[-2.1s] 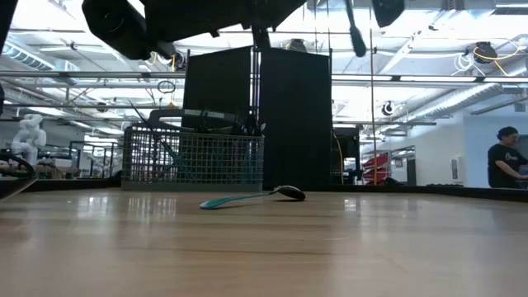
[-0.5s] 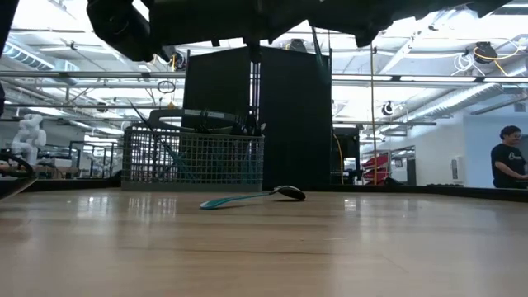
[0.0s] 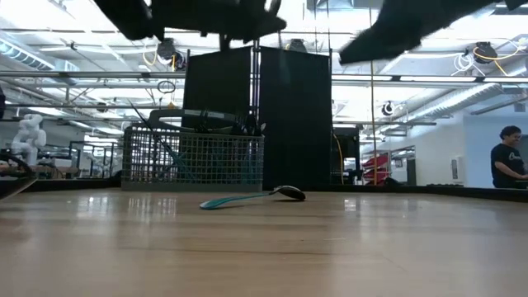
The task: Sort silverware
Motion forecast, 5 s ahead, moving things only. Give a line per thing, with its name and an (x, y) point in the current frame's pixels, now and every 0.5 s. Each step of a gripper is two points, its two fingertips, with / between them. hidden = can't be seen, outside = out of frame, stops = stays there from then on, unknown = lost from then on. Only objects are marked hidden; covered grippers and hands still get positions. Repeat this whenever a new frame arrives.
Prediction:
teal-handled spoon: (280, 39) (249, 83) (250, 101) (250, 115) (249, 126) (248, 147) stops
robot's left gripper: (286, 23)/(286, 23) (253, 74)/(253, 74) (254, 98)/(254, 98) (254, 109)/(256, 108) (251, 106)/(256, 104) (244, 115)/(252, 114) (243, 82)/(250, 80) (159, 62)/(160, 48) (95, 49)/(78, 35) (13, 131)/outside outside
robot's right gripper: (340, 54)/(340, 60) (352, 82)/(350, 84) (348, 81)/(346, 82) (348, 82)/(346, 83) (349, 83)/(347, 83) (348, 82)/(346, 82) (348, 82)/(346, 82) (351, 81)/(346, 83) (352, 79)/(347, 82) (355, 84)/(350, 86) (357, 89)/(352, 91)

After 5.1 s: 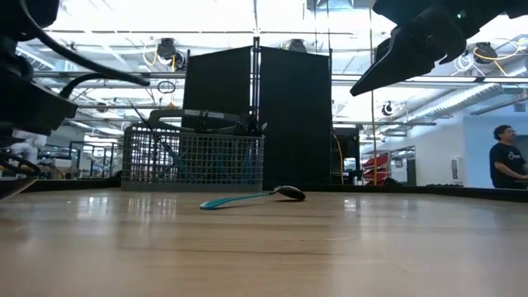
teal-handled spoon: (8, 191) (9, 191) (148, 101) (239, 59) (256, 87) (256, 109) (253, 144) (253, 144) (253, 144) (253, 144) hidden
robot's left gripper: outside outside (100, 117)/(100, 117) (249, 44)/(249, 44) (256, 82)/(256, 82) (256, 105)/(257, 105) (253, 114)/(257, 113) (245, 89)/(252, 86) (284, 56)/(289, 48) (313, 157)/(323, 153) (265, 169)/(277, 167)
robot's right gripper: (357, 91)/(352, 92) (353, 104)/(348, 103) (352, 104)/(347, 102) (350, 101)/(346, 100) (349, 105)/(344, 102) (350, 115)/(346, 110) stops

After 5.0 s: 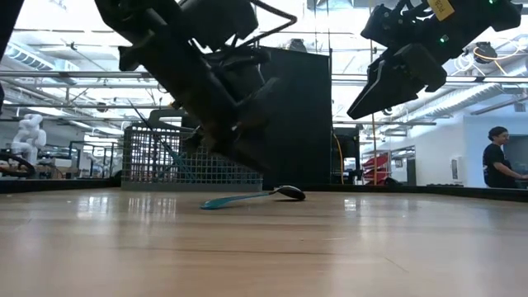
teal-handled spoon: (252, 197) (252, 197) (252, 197) (262, 154) (252, 56) (267, 26) (319, 11) (327, 16) (331, 20) (341, 28) (351, 37)
robot's left gripper: (265, 169)/(277, 167) (266, 189)/(278, 189) (269, 200)/(279, 201) (299, 160)/(300, 160) (261, 50)/(261, 50) outside outside outside outside (360, 15)/(361, 15) (356, 13)/(356, 13)
robot's right gripper: (352, 116)/(349, 113) (352, 116)/(349, 114) (352, 116)/(349, 114) (352, 116)/(349, 114) (359, 118)/(354, 114) (324, 12)/(320, 32) outside/(324, 23) (326, 11)/(324, 24) (327, 34)/(327, 35) (353, 60)/(352, 60) (353, 57)/(353, 57)

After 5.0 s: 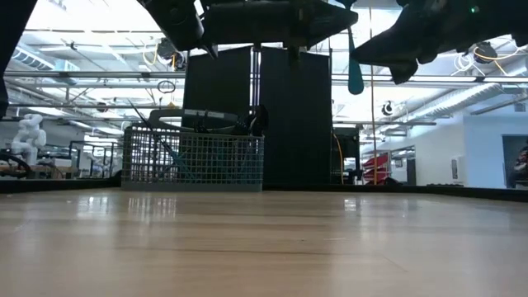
teal-handled spoon: (351, 37) (315, 57) (283, 79) (257, 105) (252, 117) (251, 134) (250, 144) stops
robot's left gripper: (356, 13)/(356, 13) (346, 31)/(346, 31) (278, 74)/(278, 74) (259, 97)/(259, 97) (257, 108)/(257, 108) (252, 98)/(260, 96) (231, 63)/(238, 57) (224, 55)/(229, 46) (191, 68)/(192, 58) (168, 72)/(167, 62) (157, 79)/(156, 69)
robot's right gripper: (353, 57)/(353, 57) (356, 52)/(354, 60) (369, 57)/(367, 64) (371, 65)/(369, 70) (370, 65)/(369, 70) (370, 65)/(369, 70) (365, 49)/(365, 56) (366, 26)/(360, 41) (335, 53)/(334, 65) (344, 64)/(344, 73) (371, 76)/(370, 85)

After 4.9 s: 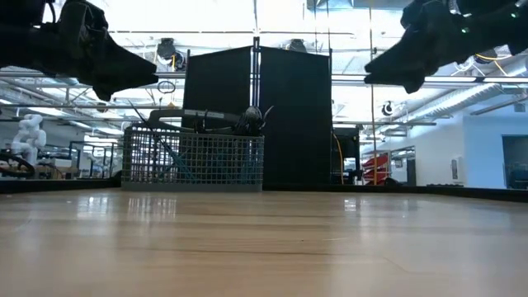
robot's left gripper: (158, 76)/(157, 66) (156, 81)/(155, 71) (159, 61)/(153, 46) (149, 73)/(143, 58) (149, 105)/(149, 95) stops
robot's right gripper: (365, 70)/(364, 79) (392, 95)/(390, 104) (401, 83)/(396, 93) (402, 95)/(399, 104) stops

